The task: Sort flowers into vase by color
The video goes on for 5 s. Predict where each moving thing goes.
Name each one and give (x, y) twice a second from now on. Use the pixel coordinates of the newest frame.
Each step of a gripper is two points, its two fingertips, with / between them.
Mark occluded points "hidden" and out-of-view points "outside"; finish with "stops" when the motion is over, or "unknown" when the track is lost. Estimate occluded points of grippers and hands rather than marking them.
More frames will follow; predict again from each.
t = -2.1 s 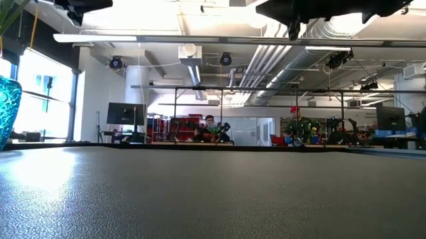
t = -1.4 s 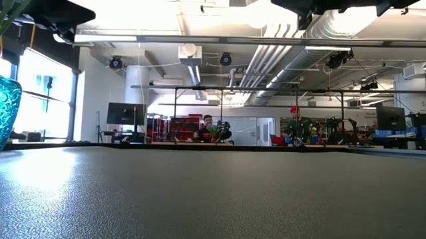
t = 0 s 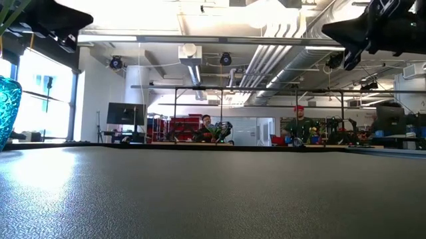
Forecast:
left gripper: (93, 21)/(92, 18) (92, 24)/(92, 22) (97, 29)/(97, 26) (104, 41)/(103, 38) (104, 53)/(103, 49) (106, 56)/(106, 53) (109, 60)/(108, 57) (110, 60)/(110, 57) (110, 56)/(109, 53) (109, 52)/(109, 49) (110, 56)/(109, 53)
right gripper: (322, 31)/(324, 27) (327, 38)/(328, 34) (329, 41)/(330, 38) (331, 46)/(331, 42) (333, 48)/(333, 45) (332, 51)/(333, 48) (332, 54)/(332, 51) (332, 56)/(332, 52) (332, 55)/(333, 52) (333, 55)/(333, 52) (333, 59)/(334, 55)

